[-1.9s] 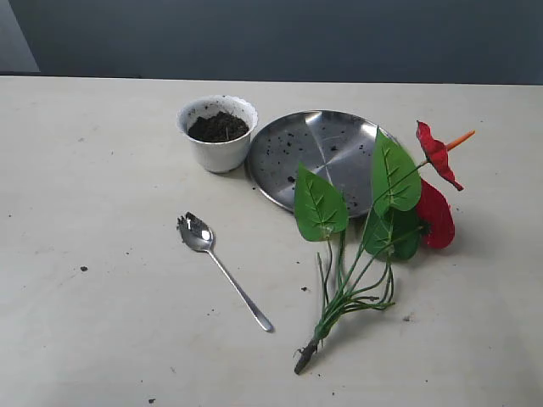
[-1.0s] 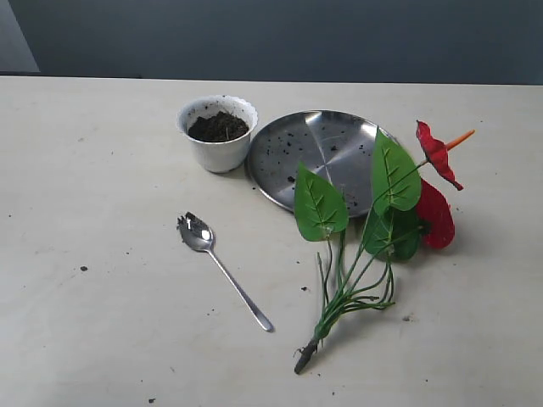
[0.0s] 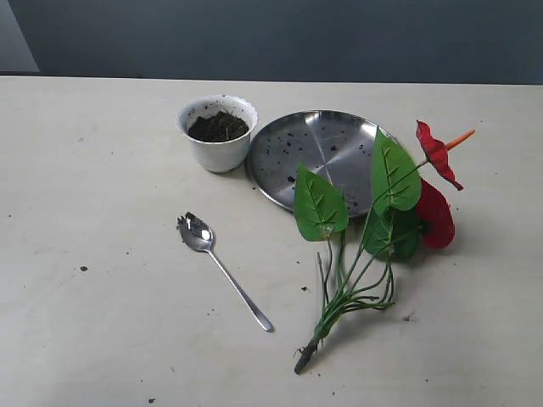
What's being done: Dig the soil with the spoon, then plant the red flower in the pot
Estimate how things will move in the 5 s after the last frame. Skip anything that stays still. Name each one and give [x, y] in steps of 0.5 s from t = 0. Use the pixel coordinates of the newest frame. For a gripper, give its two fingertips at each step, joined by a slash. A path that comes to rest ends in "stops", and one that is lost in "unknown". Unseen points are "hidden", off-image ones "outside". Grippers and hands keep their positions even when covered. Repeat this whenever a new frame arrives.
metal spoon: [221, 266] [221, 266] [221, 266] [221, 266] [221, 266] [221, 266] [221, 266] [221, 266] [213, 253] [240, 157] [262, 88]
robot's right gripper: outside outside outside [267, 149]/[267, 149] [243, 247]/[262, 229] [246, 226]/[265, 208] [252, 238]/[271, 221] [243, 239]/[263, 223] [250, 235]/[252, 234] [280, 125]/[281, 123] [286, 40]/[286, 37]

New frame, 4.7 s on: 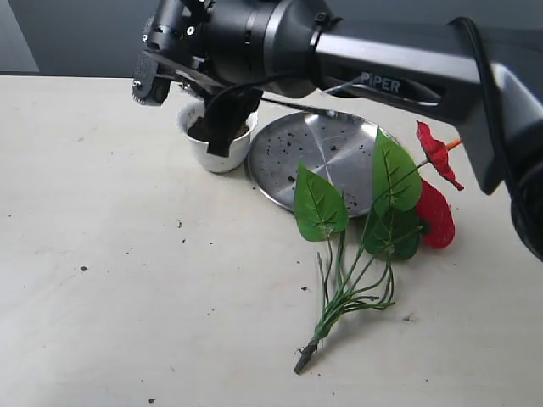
metal spoon: [261, 99] [263, 80] [264, 66] [260, 69] [255, 75] [251, 89] [257, 77] [291, 93] [311, 120] [322, 134] [327, 145]
robot's right gripper: [298, 73]/[299, 71] [291, 58]/[290, 55] [313, 50]/[311, 48] [305, 57]/[303, 55] [306, 71]/[304, 70] [293, 90]/[291, 88] [310, 63]/[309, 61] [334, 87]/[334, 85] [372, 94]/[375, 93] [366, 130]/[368, 129] [371, 128]/[374, 127]

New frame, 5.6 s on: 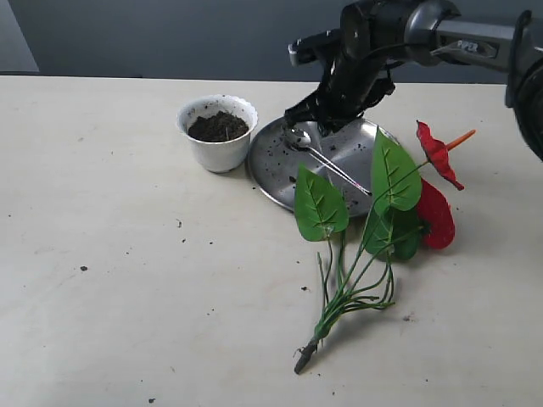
red flower with green leaves: [378, 232] [378, 232] [378, 232] [378, 232] [378, 232] [379, 237] [377, 254] [359, 215] [306, 88] [205, 17] [203, 24]
robot's right gripper: [367, 118]/[378, 115] [300, 108]/[300, 108] [365, 247]/[366, 247] [345, 248]/[379, 256] [364, 263]/[397, 276] [357, 256]/[388, 270] [356, 265]/[386, 279] [369, 256]/[369, 256] [323, 49]/[324, 49] outside [248, 13]/[248, 13]

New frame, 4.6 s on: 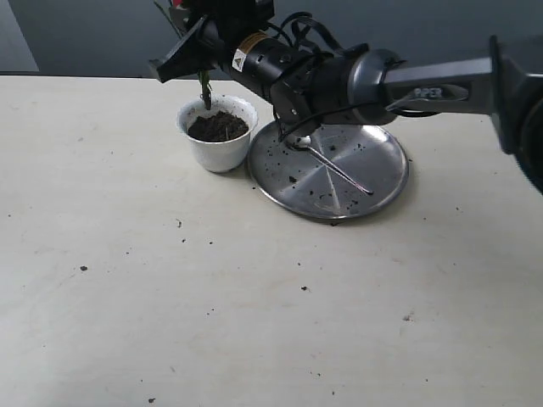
red flower with green leaves: [202, 19] [204, 25] [197, 41] [194, 44] [192, 47] [194, 46] [196, 46] [199, 45] [200, 47] [202, 51] [201, 57]
robot's right gripper: outside [250, 15]/[250, 15] [253, 51]/[253, 51] [250, 63]/[250, 63] [250, 70]/[251, 70] [252, 73]/[253, 73] [255, 79]/[256, 79] [257, 81]/[257, 81] [254, 88]/[254, 88] [256, 94]/[256, 94] [254, 96]/[260, 95]

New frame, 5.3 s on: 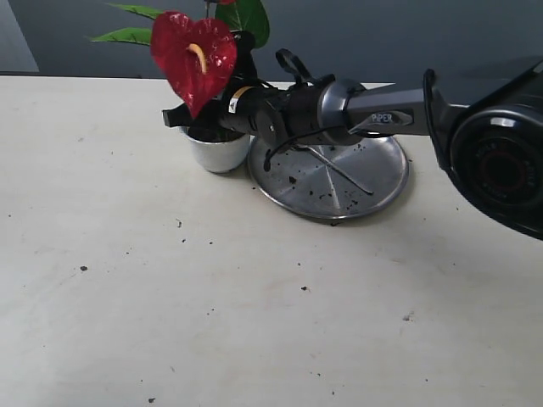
red flower with green leaves: [200, 60] [202, 63] [201, 66] [203, 66] [209, 72] [212, 75] [213, 75] [212, 71] [207, 61] [206, 57] [207, 55]
robot's right gripper: [251, 96]/[263, 95] [252, 99]/[264, 98] [245, 101]/[268, 97] [243, 99]/[272, 95] [244, 101]/[273, 95] [249, 106]/[278, 98] [248, 103]/[277, 94] [247, 98]/[274, 89] [245, 80]/[273, 72] [253, 88]/[281, 78] [262, 99]/[290, 89]

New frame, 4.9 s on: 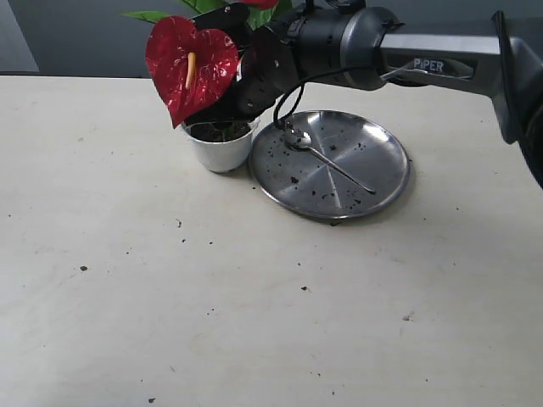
red flower with green leaves: [207, 55] [205, 54] [204, 57] [203, 60] [202, 60] [202, 54] [201, 53] [198, 55] [203, 62] stops
robot's right gripper: [262, 98]/[290, 88] [264, 94]/[292, 83] [268, 92]/[296, 80] [272, 81]/[301, 68] [279, 90]/[308, 75] [293, 69]/[322, 51] [293, 69]/[323, 51] [283, 88]/[311, 72] [294, 109]/[321, 91] [303, 114]/[330, 95] [307, 107]/[334, 87]

